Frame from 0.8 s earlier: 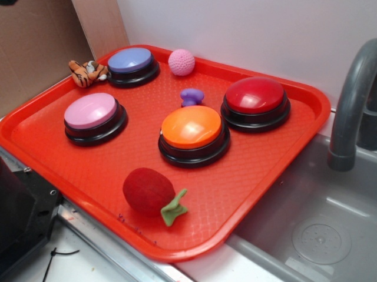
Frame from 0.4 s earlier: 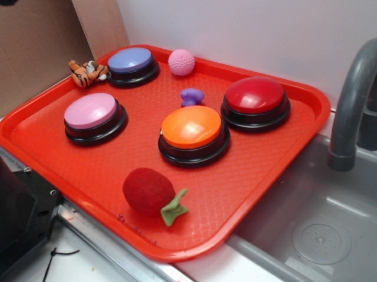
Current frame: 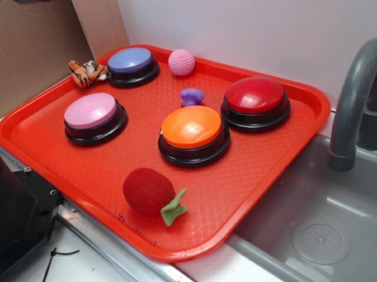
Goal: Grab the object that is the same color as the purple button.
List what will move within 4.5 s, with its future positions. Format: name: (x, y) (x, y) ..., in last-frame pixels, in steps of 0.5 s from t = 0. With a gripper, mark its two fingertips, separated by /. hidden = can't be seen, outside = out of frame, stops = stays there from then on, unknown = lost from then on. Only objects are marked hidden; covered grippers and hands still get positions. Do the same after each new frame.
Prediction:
small purple toy: (192, 99) (192, 99) (192, 99) (192, 99) (192, 99) (192, 99) (192, 98) (175, 78) (151, 40) (138, 22)
robot's right gripper: outside (31, 16)/outside (96, 38)/(140, 10) (146, 72)/(180, 43) (167, 95)/(200, 69) (181, 115)/(215, 90) (190, 113)/(215, 95) (174, 90)/(198, 75) (148, 56)/(175, 49) (132, 31)/(157, 30)

